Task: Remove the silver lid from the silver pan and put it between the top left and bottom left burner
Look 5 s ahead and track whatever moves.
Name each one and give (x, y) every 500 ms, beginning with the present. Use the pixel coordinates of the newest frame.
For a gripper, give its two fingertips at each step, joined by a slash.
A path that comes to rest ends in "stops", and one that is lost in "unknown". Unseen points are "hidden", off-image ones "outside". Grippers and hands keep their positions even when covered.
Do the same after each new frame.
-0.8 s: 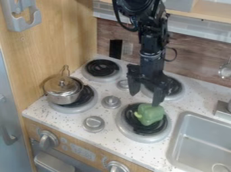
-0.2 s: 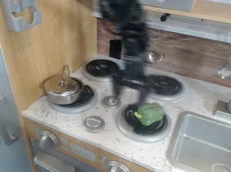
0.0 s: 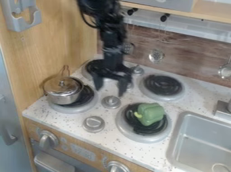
silver lid: (61, 85) (61, 85) (61, 85) (62, 86) (65, 87) (67, 87) (73, 81) (91, 71) (101, 78) (105, 83) (105, 84)
black robot gripper: (98, 90)/(121, 96) (73, 77)/(96, 81) (58, 71)/(80, 74) (58, 80)/(79, 83) (61, 82)/(74, 83) (64, 82)/(72, 83) (68, 76)/(76, 77) (87, 66)/(94, 67) (98, 74)/(104, 75) (101, 79)/(108, 80) (98, 79)/(110, 81)

